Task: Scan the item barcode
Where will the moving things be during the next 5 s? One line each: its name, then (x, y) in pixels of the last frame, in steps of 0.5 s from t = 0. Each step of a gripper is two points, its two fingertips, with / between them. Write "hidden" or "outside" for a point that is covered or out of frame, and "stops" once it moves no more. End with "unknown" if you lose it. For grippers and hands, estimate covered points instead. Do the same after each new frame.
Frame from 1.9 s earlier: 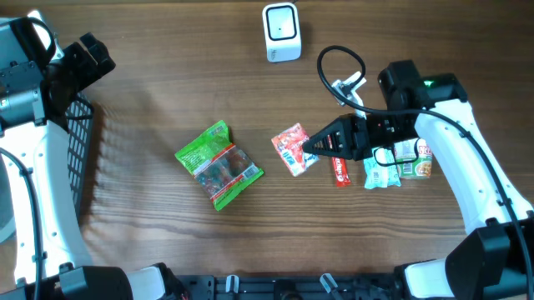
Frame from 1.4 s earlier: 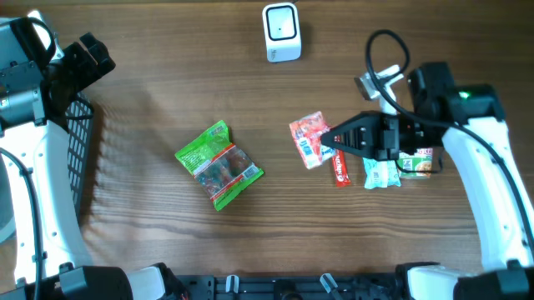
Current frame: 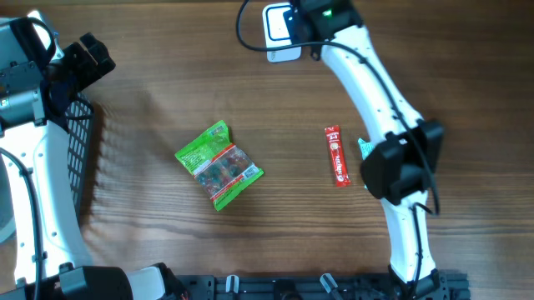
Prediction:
small red tissue packet: hidden (288, 12) (343, 103) (351, 144) hidden (350, 141) stops
green snack bag: (219, 165) (219, 165) (219, 165) (219, 165) (223, 166) (232, 170) (242, 175) (250, 173) (259, 162) (261, 164) (260, 166)
robot's right gripper: (308, 15)/(310, 15) (292, 25)/(293, 25) (345, 93)/(347, 92) (334, 118)/(361, 115) (196, 148)/(204, 140) (263, 162)/(270, 159) (247, 165)/(254, 162) (238, 193)/(238, 193) (252, 152)/(287, 136) (261, 155)/(294, 137) (270, 161)/(271, 161)

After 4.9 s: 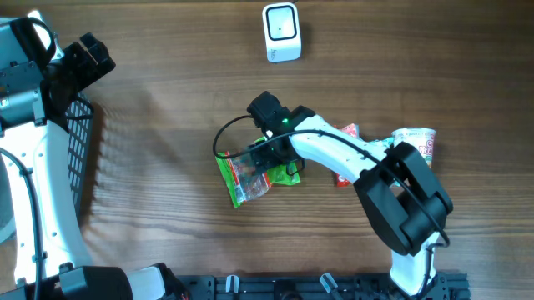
green snack bag: (257, 169) (272, 154) (271, 159) (268, 164) (263, 162) (268, 160) (291, 156) (314, 152) (328, 149) hidden hidden
robot's right gripper: (261, 164)/(284, 156) (283, 136)/(283, 136) (273, 162)/(308, 153) (262, 162)/(299, 159) (270, 161)/(271, 161) (273, 146)/(273, 146) (321, 139)/(322, 138) (322, 139)/(322, 139) (341, 115)/(341, 114) (299, 25)/(299, 23) outside

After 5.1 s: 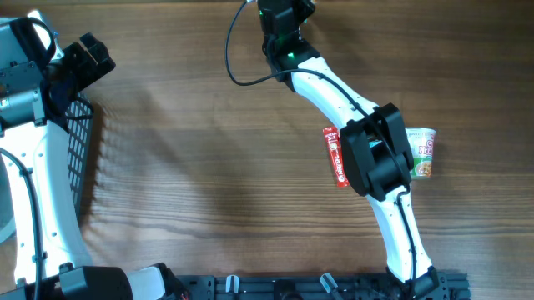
robot's left gripper: (62, 73)/(104, 49) (63, 73)/(104, 49) (62, 73)/(103, 48) (62, 73)/(104, 49) (62, 73)/(104, 49) (62, 73)/(104, 49) (62, 73)/(104, 49) (63, 73)/(104, 49) (62, 73)/(104, 49) (63, 73)/(104, 49) (61, 137)/(129, 135)
robot's right gripper: outside (368, 73)/(370, 73) (342, 116)/(381, 113) (338, 89)/(377, 86) (338, 89)/(377, 85) (351, 65)/(396, 61) (444, 199)/(514, 185) (395, 150)/(449, 140) (371, 157)/(415, 150) stops

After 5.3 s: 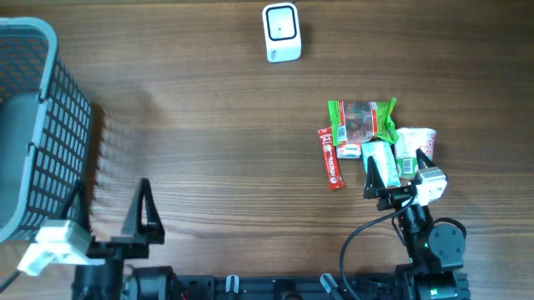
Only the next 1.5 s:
robot's left gripper: (83, 178)/(142, 176) (122, 144)/(172, 150) (147, 157)/(191, 160) (146, 156)/(191, 161)

